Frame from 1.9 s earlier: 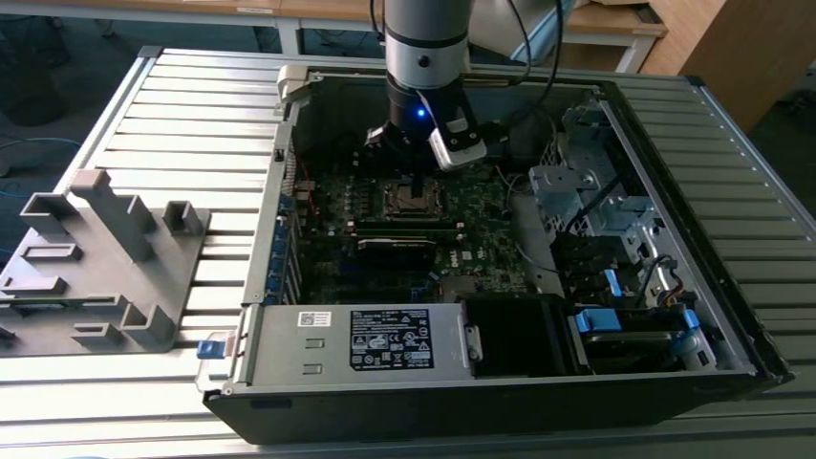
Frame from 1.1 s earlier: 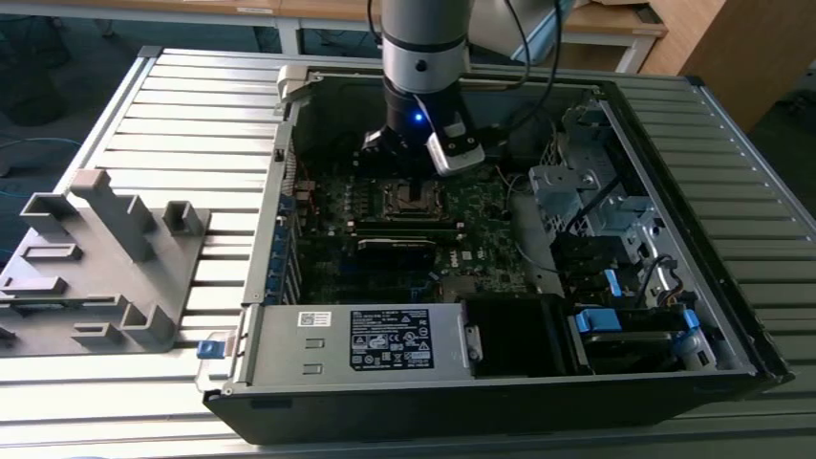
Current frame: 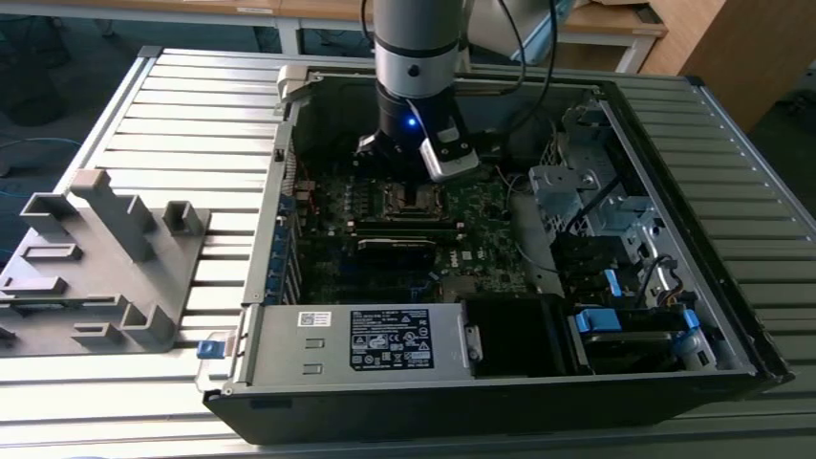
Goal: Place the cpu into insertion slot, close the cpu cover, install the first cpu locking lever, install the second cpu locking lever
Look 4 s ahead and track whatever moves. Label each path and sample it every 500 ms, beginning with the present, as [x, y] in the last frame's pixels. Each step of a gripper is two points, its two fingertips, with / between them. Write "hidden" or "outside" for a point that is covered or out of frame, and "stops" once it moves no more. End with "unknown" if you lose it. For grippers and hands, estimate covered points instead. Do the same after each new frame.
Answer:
metal cpu locking lever: [404, 190] [399, 192] [396, 195] [393, 197] [391, 199] [389, 201] stops
gripper: [411, 203]/[411, 203] [404, 204]/[403, 204] [400, 208]/[399, 208] [398, 213]/[398, 213] [397, 215]/[396, 215] stops

